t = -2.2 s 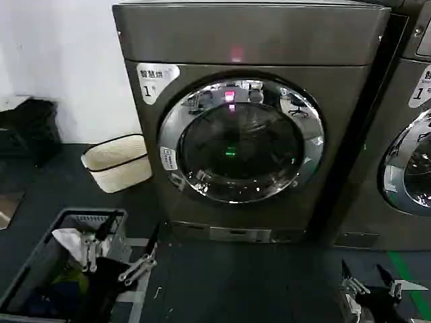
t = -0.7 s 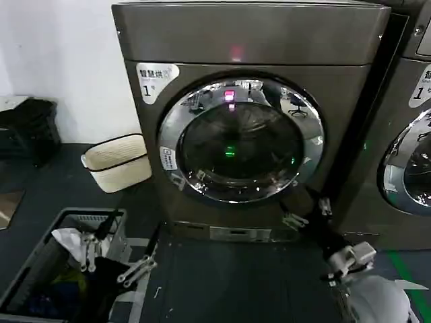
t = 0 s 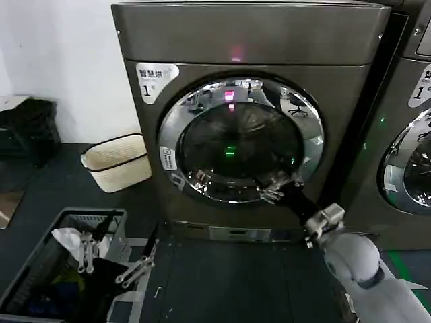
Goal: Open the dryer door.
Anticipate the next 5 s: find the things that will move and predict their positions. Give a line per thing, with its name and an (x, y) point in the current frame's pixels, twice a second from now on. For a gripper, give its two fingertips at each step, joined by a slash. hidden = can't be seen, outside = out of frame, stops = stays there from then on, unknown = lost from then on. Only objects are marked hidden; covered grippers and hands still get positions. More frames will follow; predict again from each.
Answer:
round chrome and glass dryer door: (241, 141) (241, 141) (241, 141) (241, 141) (241, 141) (241, 141) (241, 141) (241, 141) (239, 145) (237, 151) (240, 164)
left gripper: (114, 210)/(158, 222) (114, 210)/(158, 222) (114, 210)/(158, 223) (114, 210)/(158, 222) (114, 209)/(157, 222) (113, 208)/(156, 222) (112, 208)/(156, 221) (111, 207)/(155, 221) (105, 202)/(150, 215) (100, 186)/(143, 201) (122, 186)/(157, 210)
right gripper: (253, 177)/(276, 160) (228, 174)/(260, 148) (212, 169)/(243, 143) (197, 167)/(227, 141) (184, 168)/(212, 141) (171, 169)/(198, 141) (163, 168)/(187, 141) (154, 167)/(176, 141) (151, 178)/(169, 151) (153, 196)/(165, 166) (167, 224)/(176, 183)

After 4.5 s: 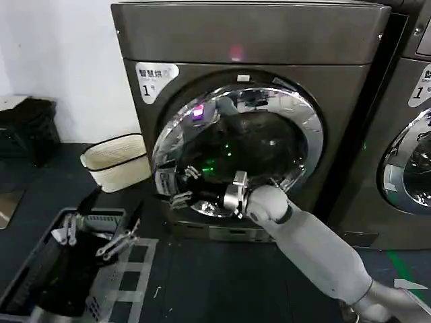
round chrome and glass dryer door: (237, 151) (240, 164) (244, 176) (247, 188) (263, 194) (288, 209) (324, 215) (360, 218) (379, 213) (391, 205) (401, 201)
left gripper: (100, 186)/(143, 201) (122, 186)/(157, 210) (143, 186)/(172, 219) (164, 186)/(187, 229) (195, 194)/(213, 245) (230, 200)/(249, 249) (275, 213)/(294, 264) (322, 227)/(340, 283) (365, 229)/(383, 291) (391, 217)/(413, 263) (395, 210)/(426, 248)
right gripper: (153, 196)/(165, 166) (167, 224)/(176, 183) (182, 251)/(187, 201) (196, 279)/(199, 219) (243, 258)/(235, 212) (305, 245)/(317, 210) outside outside outside outside outside

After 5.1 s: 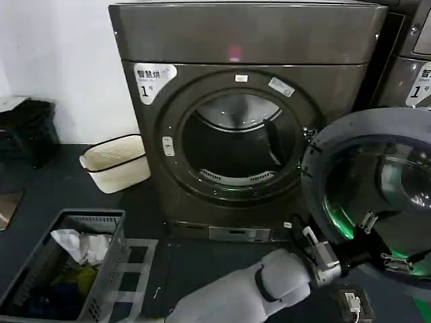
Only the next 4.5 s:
left gripper: (399, 213)/(430, 252) (399, 217)/(430, 260) (307, 213)/(336, 254) (217, 213)/(245, 247) (146, 226)/(170, 240) (116, 242)/(118, 262) (86, 259)/(66, 283) (68, 269)/(35, 296) (67, 272)/(34, 298) (65, 274)/(33, 301)

